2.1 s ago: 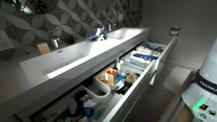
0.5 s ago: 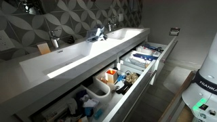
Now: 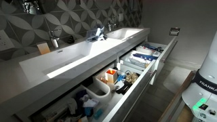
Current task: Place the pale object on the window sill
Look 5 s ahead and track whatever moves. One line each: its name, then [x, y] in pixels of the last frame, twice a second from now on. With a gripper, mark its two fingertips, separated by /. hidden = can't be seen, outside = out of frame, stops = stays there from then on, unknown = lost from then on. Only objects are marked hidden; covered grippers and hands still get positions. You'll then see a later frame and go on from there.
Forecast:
black robot gripper: outside [69, 12]/[66, 7] [60, 12]/[57, 7] [58, 18]/[53, 13] [55, 24]/[50, 19] [52, 31]/[47, 26] [51, 38]/[45, 34] [49, 43]/[44, 38] stops

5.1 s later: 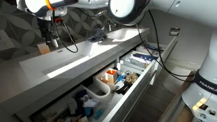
pale peach square cup: [44, 49] [44, 49] [44, 49] [44, 49] [44, 49] [41, 48] [35, 45] [29, 43] [21, 40] [13, 38] [5, 46]
black robot gripper: [48, 44]/[43, 40] [47, 48]/[43, 43] [47, 51]/[44, 46] [47, 51]/[44, 47] [46, 51]/[45, 49] [44, 51]/[43, 48] [39, 47]/[37, 45] [35, 43]/[31, 41] [27, 41]/[23, 39] [17, 38]/[14, 37] [13, 41]/[9, 40]

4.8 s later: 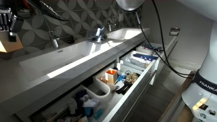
pale peach square cup: [8, 41] [0, 53] hidden hidden hidden hidden hidden hidden hidden hidden hidden

